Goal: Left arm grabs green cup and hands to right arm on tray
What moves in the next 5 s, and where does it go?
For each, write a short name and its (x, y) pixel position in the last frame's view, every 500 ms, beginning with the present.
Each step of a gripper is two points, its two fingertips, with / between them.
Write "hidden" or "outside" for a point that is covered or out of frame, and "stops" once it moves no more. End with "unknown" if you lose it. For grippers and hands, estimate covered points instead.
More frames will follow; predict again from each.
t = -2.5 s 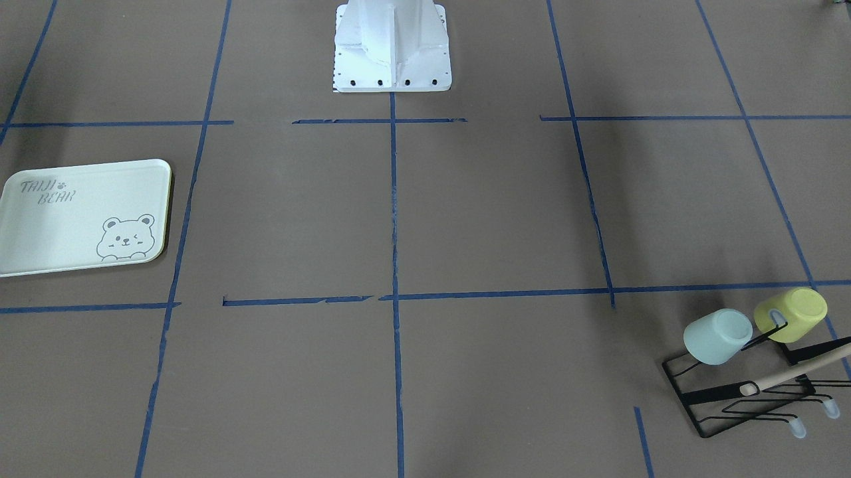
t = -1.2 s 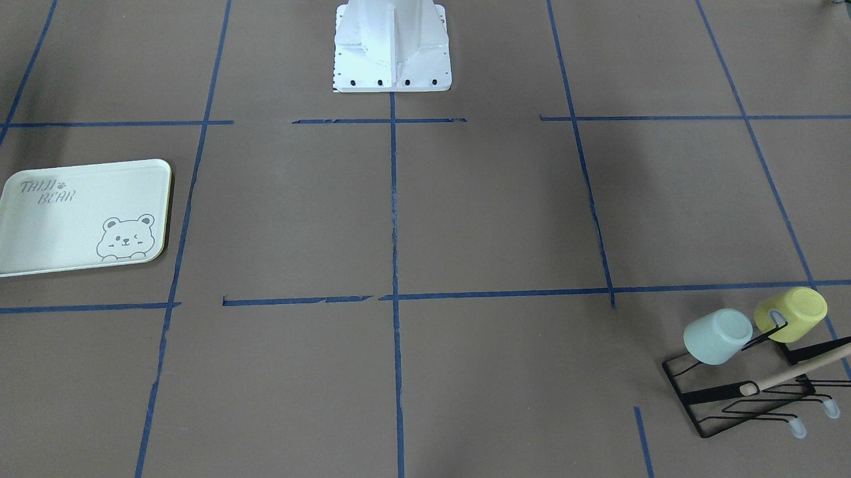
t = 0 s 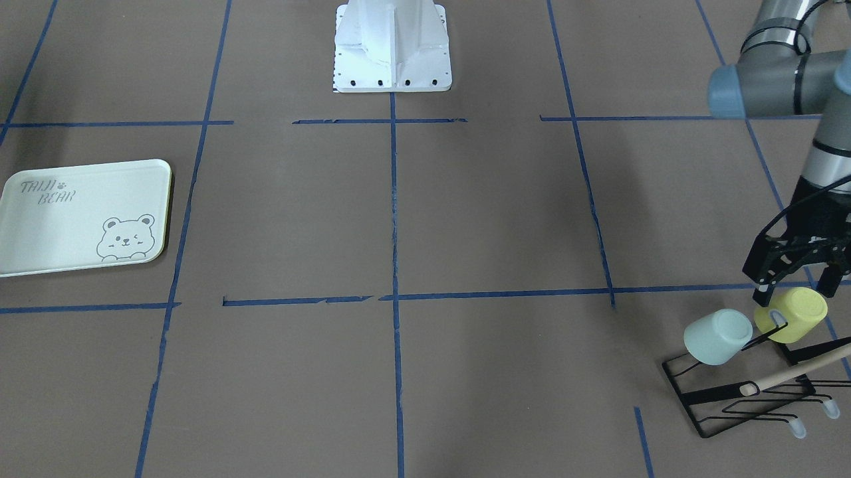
pale green cup: (718, 336) (718, 336) (718, 336) (718, 336) (718, 337) (717, 338) (718, 338) (721, 333) (726, 322) (733, 305) (717, 284)
robot's left gripper: (821, 296)/(761, 304) (781, 323)/(725, 338) (767, 332)/(714, 345) (760, 332)/(708, 345) (750, 330)/(698, 342) (747, 330)/(697, 342) (744, 334)/(706, 342) (748, 332)/(709, 340) (767, 315)/(725, 321) (793, 293)/(748, 299) (750, 284)/(710, 290)

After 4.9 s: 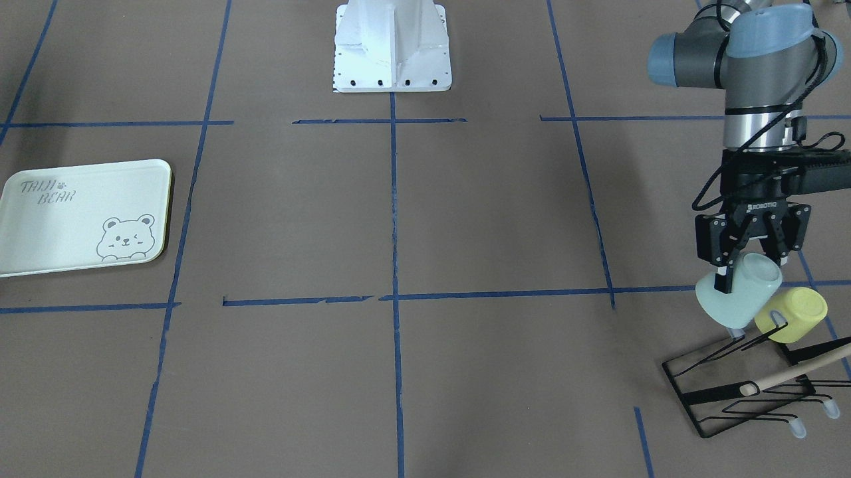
pale green cup: (738, 291) (619, 255) (500, 220) (465, 183) (432, 146) (414, 129) (404, 121) (397, 115) (391, 109) (385, 103) (381, 99)
robot's left gripper: (767, 285)/(726, 292) (623, 266)/(592, 269) (516, 221)/(492, 215) (464, 178)/(448, 166) (436, 153)/(423, 137) (419, 140)/(410, 123) (411, 136)/(403, 119) (408, 134)/(400, 117) (399, 127)/(393, 110) (391, 116)/(384, 99) (388, 114)/(382, 97)
robot's right gripper: outside outside outside (83, 185)/(58, 210) (174, 137)/(165, 174) (253, 86)/(255, 129) (315, 64)/(317, 106) (345, 70)/(345, 110) (355, 69)/(355, 110) (356, 69)/(357, 110) (361, 64)/(363, 106)

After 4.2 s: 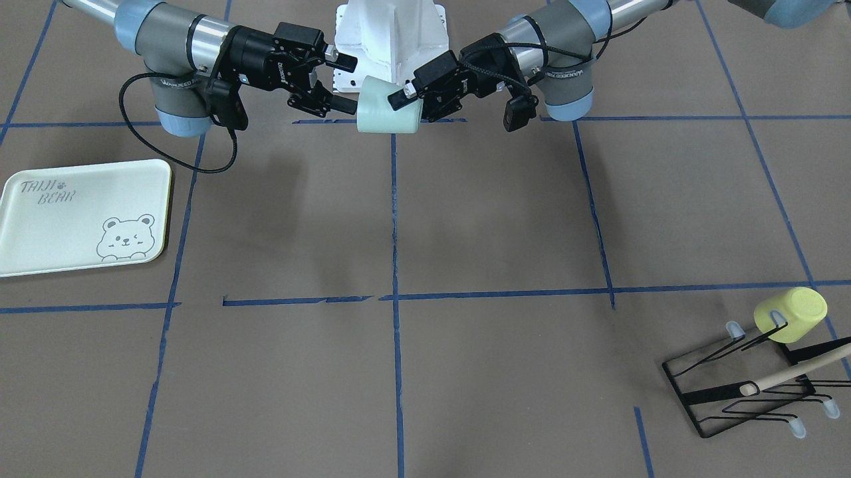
pale green cup: (388, 106) (384, 102) (379, 97) (375, 93) (375, 94) (376, 95) stops
robot's left gripper: (396, 122)/(389, 105) (390, 116)/(384, 98) (387, 113)/(380, 95) (382, 108)/(376, 90) (383, 109)/(376, 91) (383, 110)/(376, 93) (384, 111)/(377, 94) (386, 112)/(378, 96) stops
robot's right gripper: (355, 70)/(356, 110) (357, 67)/(359, 108) (363, 63)/(364, 106) (364, 64)/(366, 106) (368, 68)/(369, 104) (375, 79)/(375, 96) (377, 80)/(377, 93) (377, 78)/(377, 92) (378, 76)/(377, 90) (379, 77)/(378, 88) (378, 84)/(378, 86)

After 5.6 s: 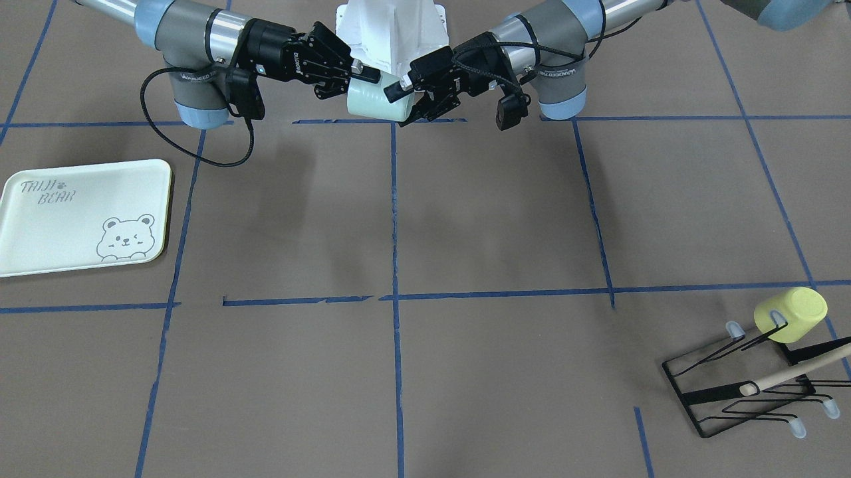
pale green cup: (380, 97) (373, 112) (366, 127) (352, 144) (282, 177) (211, 210) (128, 220) (55, 220) (23, 213) (46, 212) (68, 210)
robot's left gripper: (395, 122)/(386, 98) (406, 140)/(395, 119) (449, 206)/(437, 194) (559, 287)/(551, 294) (684, 291)/(648, 302) (782, 269)/(724, 272) outside/(827, 236) outside/(835, 192) outside/(831, 169) stops
robot's right gripper: (378, 81)/(378, 82) (377, 79)/(377, 81) (368, 98)/(368, 99) (360, 136)/(359, 137) (313, 191)/(312, 191) (236, 207)/(235, 207) (150, 219)/(148, 219) (64, 211)/(62, 212) (32, 212)/(30, 212) (66, 220)/(64, 220) (89, 209)/(79, 210)

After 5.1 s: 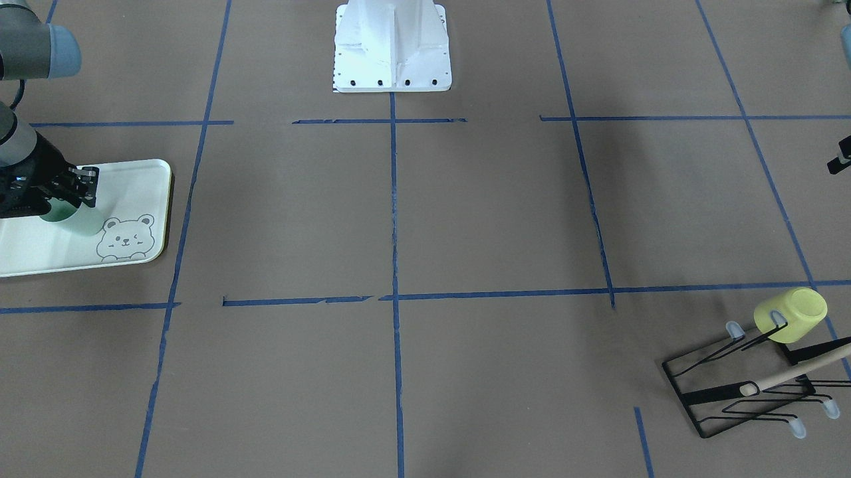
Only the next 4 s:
robot's left gripper: outside/(830, 170) outside/(830, 170) outside/(830, 171) outside/(830, 168) outside/(833, 164) outside outside stops
robot's right gripper: (91, 208)/(79, 209) (102, 199)/(57, 203) (53, 181)/outside outside outside outside stops

